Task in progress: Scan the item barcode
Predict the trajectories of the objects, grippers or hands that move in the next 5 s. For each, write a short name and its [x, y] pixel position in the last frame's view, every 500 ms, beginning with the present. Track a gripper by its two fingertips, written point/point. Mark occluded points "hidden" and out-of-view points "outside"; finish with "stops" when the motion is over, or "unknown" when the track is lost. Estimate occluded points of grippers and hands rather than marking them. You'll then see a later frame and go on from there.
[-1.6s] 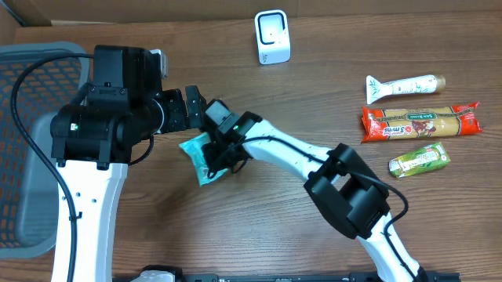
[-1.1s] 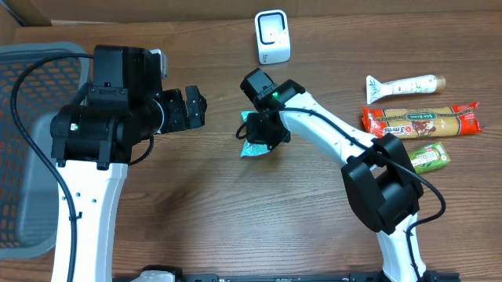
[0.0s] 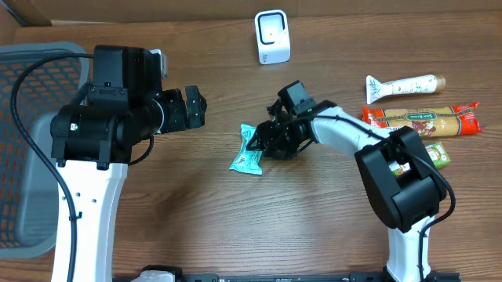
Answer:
teal packet: [250, 150] [257, 147] [264, 144] [300, 110] [325, 86] hidden hidden hidden [263, 12] [266, 10] hidden
robot's right gripper: [249, 149]/[264, 155] [249, 154]/[254, 156] [265, 156]/[266, 156] [302, 117]/[303, 117] [328, 102]/[328, 102] [328, 16]/[328, 16] outside [272, 3]/[272, 3] [262, 12]/[262, 12] [272, 8]/[272, 8] [285, 6]/[285, 6]

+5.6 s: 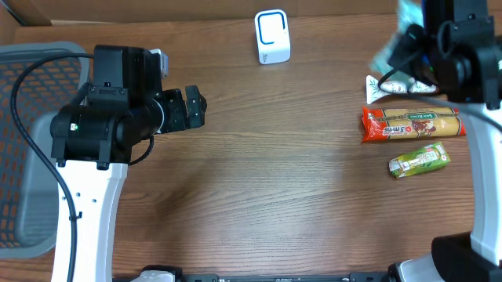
teal packet: [400, 41] [407, 78] [415, 116] [420, 146] stops
robot's right gripper: [413, 59]/[413, 59] [429, 120]/[429, 120] [417, 111]/[441, 136] [386, 106]/[434, 115] [397, 133]/[449, 135] [399, 111]/[454, 103] [368, 141]/[415, 124] [340, 175]/[377, 155] [337, 179]/[373, 158] stops

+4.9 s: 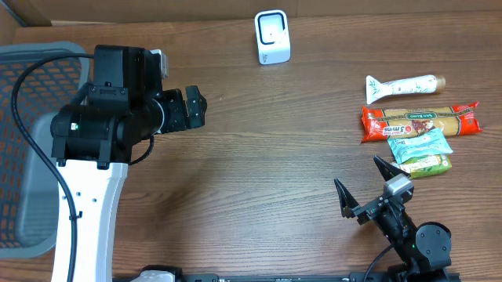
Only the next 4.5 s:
robot's left gripper: [160, 112]/[204, 104] [127, 120]/[178, 112] [124, 107]/[178, 113] [151, 148]/[196, 157] [159, 163]/[201, 171] stops

